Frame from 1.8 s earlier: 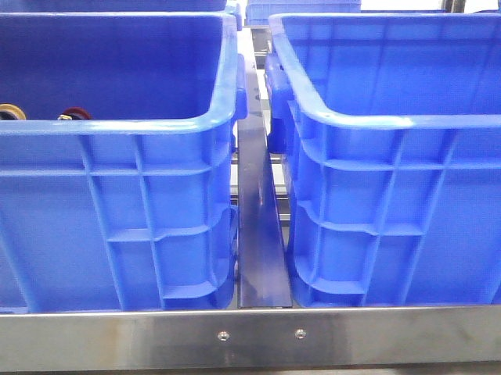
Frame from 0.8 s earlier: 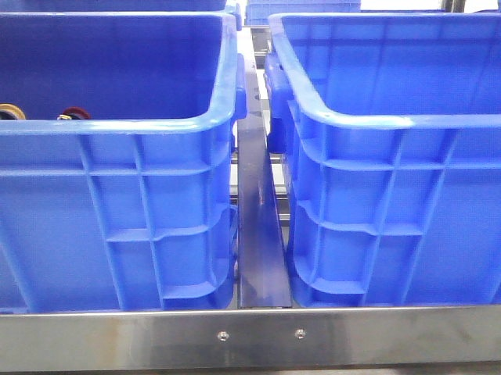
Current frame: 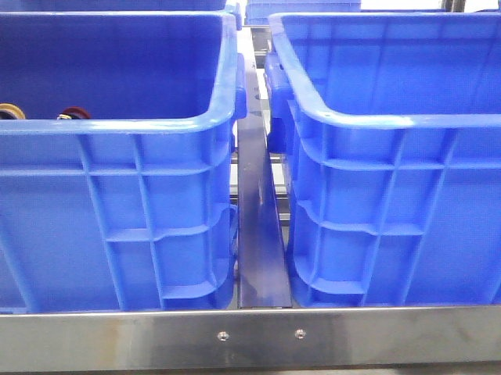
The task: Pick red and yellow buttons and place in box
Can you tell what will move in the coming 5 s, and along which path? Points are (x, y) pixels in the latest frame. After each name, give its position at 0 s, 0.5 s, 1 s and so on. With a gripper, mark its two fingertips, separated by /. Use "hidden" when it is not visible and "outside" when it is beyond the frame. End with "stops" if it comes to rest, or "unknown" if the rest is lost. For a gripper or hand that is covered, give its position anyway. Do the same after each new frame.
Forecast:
yellow push button: (5, 123) (5, 123) (5, 123) (5, 123) (3, 90) (2, 70) hidden hidden (67, 12) (206, 48) (213, 56)
left gripper: outside outside (0, 123)/(5, 122) (0, 136)/(6, 134) (0, 102)/(2, 100) (0, 82)/(0, 80) outside outside (38, 21)/(79, 11) (174, 75)/(225, 56) (180, 84)/(231, 66)

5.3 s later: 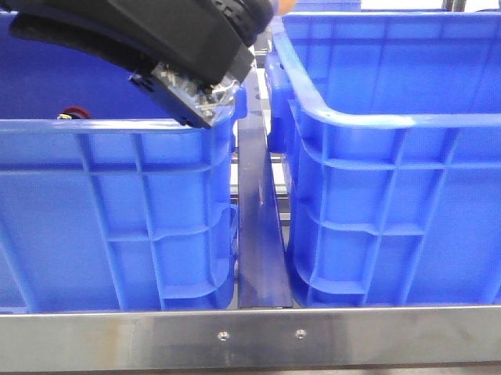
yellow push button: (213, 56) (213, 56) (213, 56) (213, 55) (212, 54) (255, 13) (328, 16) (404, 33) (413, 60) (406, 91) (399, 116)
left gripper: (180, 84)/(231, 66) (180, 84)/(231, 67) (180, 84)/(231, 67) (180, 84)/(231, 66) (179, 82)/(230, 64) (170, 78)/(248, 62) (168, 77)/(252, 61) stops
right gripper: outside outside outside (314, 10)/(320, 0) (279, 22)/(278, 0) outside outside (416, 2)/(452, 8) (408, 30)/(443, 35) (396, 66)/(430, 70) (391, 90)/(426, 93)

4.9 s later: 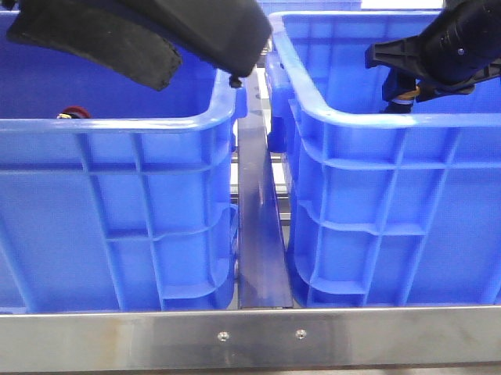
red push button: (70, 125) (70, 125) (70, 125) (70, 125) (70, 125) (70, 125) (70, 125) (68, 124) (66, 122) (71, 82) (152, 14)
left gripper: (168, 76)/(252, 60) (168, 75)/(252, 60) (168, 75)/(252, 59) (107, 57)/(186, 44) (31, 34)/(103, 25) (3, 75)/(60, 69) (9, 116)/(74, 112) (22, 130)/(78, 127) (38, 124)/(74, 122) (53, 83)/(84, 84) (133, 14)/(167, 14)
right gripper: (387, 95)/(420, 98) (406, 67)/(450, 72) (425, 38)/(479, 47) outside outside outside outside outside outside outside outside

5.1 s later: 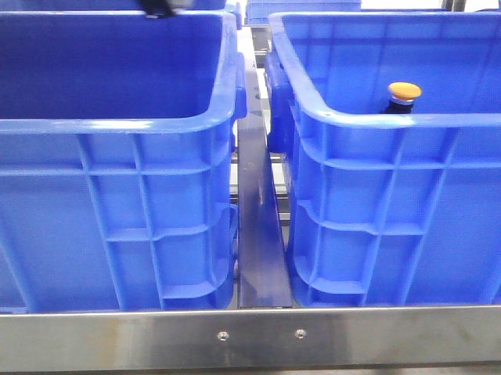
red push button: (168, 0) (247, 0) (245, 0) (245, 0) (248, 0) (249, 0) (321, 3) (442, 8) (459, 57) (470, 93) (472, 112)
left gripper: (149, 0)/(184, 0) (227, 0)/(262, 0) (225, 0)/(261, 0) (225, 0)/(261, 0) (227, 0)/(263, 0) outside outside outside outside outside outside
right gripper: outside outside outside outside outside outside outside outside outside (459, 66)/(490, 71) (457, 86)/(493, 91)

